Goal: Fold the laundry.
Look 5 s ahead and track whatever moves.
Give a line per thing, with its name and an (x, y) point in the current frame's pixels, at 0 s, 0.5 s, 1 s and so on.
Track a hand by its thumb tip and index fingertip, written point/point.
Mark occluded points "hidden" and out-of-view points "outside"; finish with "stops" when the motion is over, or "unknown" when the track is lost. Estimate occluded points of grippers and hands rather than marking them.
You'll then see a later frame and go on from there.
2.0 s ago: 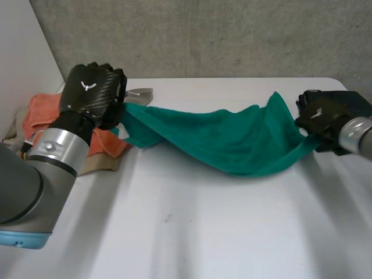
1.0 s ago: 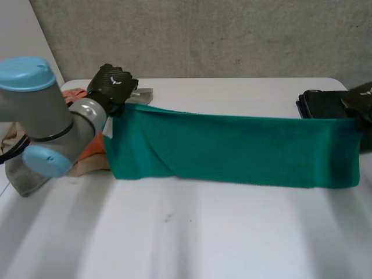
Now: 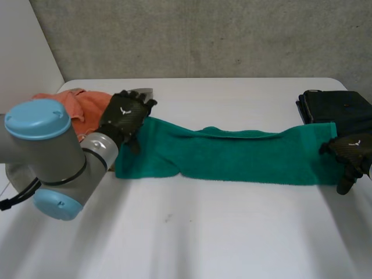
green towel: (235, 154) (257, 157) (248, 162) (225, 166) (228, 166) (221, 168) (210, 171) (203, 171) (199, 169) (211, 148) (284, 80)
left robot hand: (137, 152)/(155, 102) (136, 155)/(156, 102) (134, 157)/(153, 100) (154, 148)/(175, 91) (181, 159)/(201, 107) (183, 175)/(198, 125) (179, 191)/(188, 142) (185, 167)/(201, 115) (202, 149)/(235, 93) (216, 143)/(260, 83) (218, 110)/(262, 38)
right robot hand: (341, 191)/(321, 151) outside (244, 129)/(228, 113) (236, 162)/(212, 118) (279, 159)/(265, 134) (271, 168)/(258, 142) (246, 183)/(232, 146) (234, 188)/(213, 141) (220, 181)/(202, 145) (219, 154)/(209, 131) (296, 72)/(290, 45)

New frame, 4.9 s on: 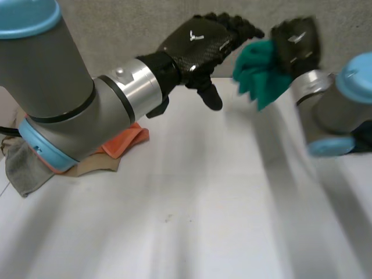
green towel: (269, 73) (347, 110) stops
orange towel: (81, 128) (81, 128) (81, 128) (92, 130) (147, 143) (202, 156) (221, 192) (221, 192) (221, 192) (221, 192) (225, 181)
gray towel: (64, 141) (64, 141) (64, 141) (65, 141) (70, 140) (75, 139) (77, 138) (78, 135) (58, 128) (58, 135) (58, 135)
tan garment: (65, 139) (65, 139) (65, 139) (65, 139) (65, 139) (65, 139) (65, 139) (70, 131) (49, 125) (51, 130) (51, 130)
left robot hand: (218, 108)/(263, 35) (219, 119)/(261, 50) (199, 106)/(232, 42) (112, 45)/(102, 8) (161, 77)/(159, 49) (211, 109)/(216, 89) (195, 115)/(210, 63) (109, 137)/(115, 117) (65, 127)/(66, 105) (130, 148)/(147, 106) (209, 174)/(236, 139)
right robot hand: (279, 61)/(273, 38) (366, 116)/(359, 76) outside (350, 62)/(347, 14) (336, 99)/(328, 49) (322, 136)/(309, 85) (303, 162)/(288, 105) (265, 194)/(238, 140) (271, 185)/(245, 127) (305, 201)/(279, 142) (294, 208)/(274, 159)

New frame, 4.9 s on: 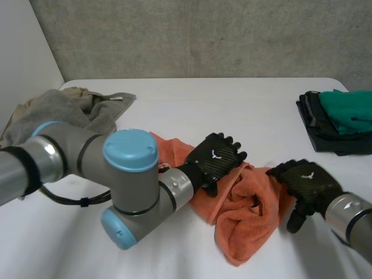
orange towel: (221, 192) (241, 138) (233, 137) (227, 167) (227, 166) (223, 169) (226, 151) (238, 76) (222, 109) (255, 146) (288, 183)
left robot hand: (213, 195)/(245, 155) (189, 90)/(200, 76) (148, 127)/(157, 114) (137, 103)/(141, 90) (135, 93)/(139, 81) (125, 108)/(129, 95) (117, 119)/(121, 106) outside (133, 82)/(135, 66) (160, 115)/(164, 84) (187, 148)/(194, 102)
right robot hand: (291, 230)/(267, 173) (306, 119)/(298, 102) (300, 116)/(291, 102) (320, 103)/(309, 88) (292, 195)/(266, 141) (281, 176)/(262, 143) (272, 161)/(259, 145) outside (270, 96)/(261, 86) (267, 102)/(258, 93) (264, 108)/(256, 99)

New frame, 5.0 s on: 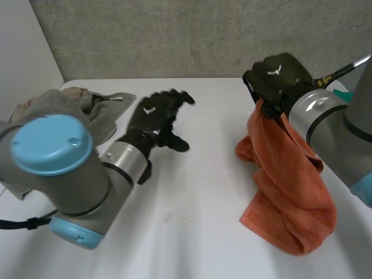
orange towel: (288, 183) (250, 171) (224, 150) (214, 115) (204, 81) (203, 82) (208, 106) (212, 131) (196, 120) (189, 110) (209, 171)
yellow and black reacher tool: (330, 78) (343, 63) (351, 53) hidden hidden hidden hidden (308, 86) (318, 43) (337, 53) (342, 53)
left robot hand: (187, 148)/(194, 102) (184, 144)/(191, 115) (182, 141)/(189, 122) outside outside outside outside (126, 87)/(128, 78) (129, 66)/(130, 55) (108, 26)/(109, 16) (133, 119)/(135, 110)
right robot hand: (264, 108)/(256, 99) (269, 104)/(260, 95) (273, 89)/(265, 79) (277, 58)/(271, 47) (281, 27)/(277, 16) (286, 56)/(282, 35) (292, 126)/(286, 89) (299, 196)/(290, 144) (271, 169)/(266, 146) (294, 102)/(289, 90) (290, 130)/(280, 119)

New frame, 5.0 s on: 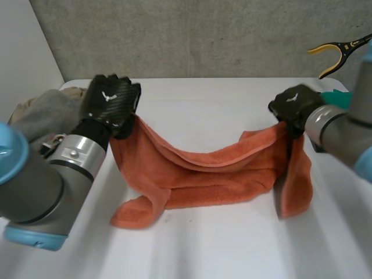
orange towel: (209, 171) (206, 171) (199, 157) (187, 159) (179, 171) (179, 171) (182, 168) (185, 166) (188, 164) (187, 160) (200, 159)
yellow and black reacher tool: (342, 53) (336, 32) (317, 65) (328, 52) hidden hidden hidden hidden hidden hidden hidden
left robot hand: (133, 119)/(135, 110) (134, 117)/(136, 109) (130, 118)/(133, 110) (123, 108)/(126, 100) (119, 97)/(121, 88) (118, 99)/(120, 90) (117, 104)/(119, 95) (115, 109)/(117, 101) (116, 101)/(118, 93) (120, 93)/(122, 84) (134, 105)/(136, 96)
right robot hand: (290, 130)/(280, 119) (292, 176)/(292, 122) (291, 174)/(283, 151) (285, 181)/(276, 158) (269, 188)/(261, 157) (262, 177)/(252, 160) (269, 154)/(263, 140) (276, 131)/(273, 120) (278, 185)/(264, 151) (251, 200)/(241, 169) (274, 155)/(265, 139)

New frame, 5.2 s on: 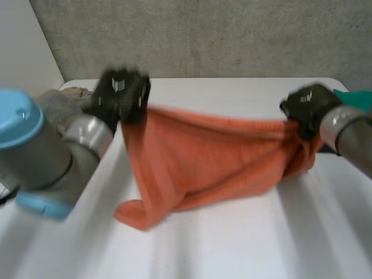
orange towel: (209, 160) (222, 148) (233, 138) (233, 134) (230, 129) (224, 123) (198, 113) (216, 87) (209, 78) (220, 129) (217, 127)
left robot hand: (142, 115)/(145, 105) (140, 116)/(142, 107) (137, 113)/(139, 105) (133, 94)/(135, 86) (133, 90)/(135, 83) (131, 85)/(132, 77) (105, 71)/(106, 59) (112, 38)/(115, 27) (100, 70)/(102, 59) (109, 105)/(111, 98) (107, 100)/(109, 92)
right robot hand: (301, 131)/(289, 119) (291, 146)/(273, 121) (285, 165)/(266, 130) (295, 202)/(291, 171) (272, 181)/(269, 154) (276, 153)/(274, 139) (357, 87)/(344, 71) (336, 51)/(326, 37) (297, 88)/(283, 70) (290, 164)/(273, 124) (292, 158)/(284, 134)

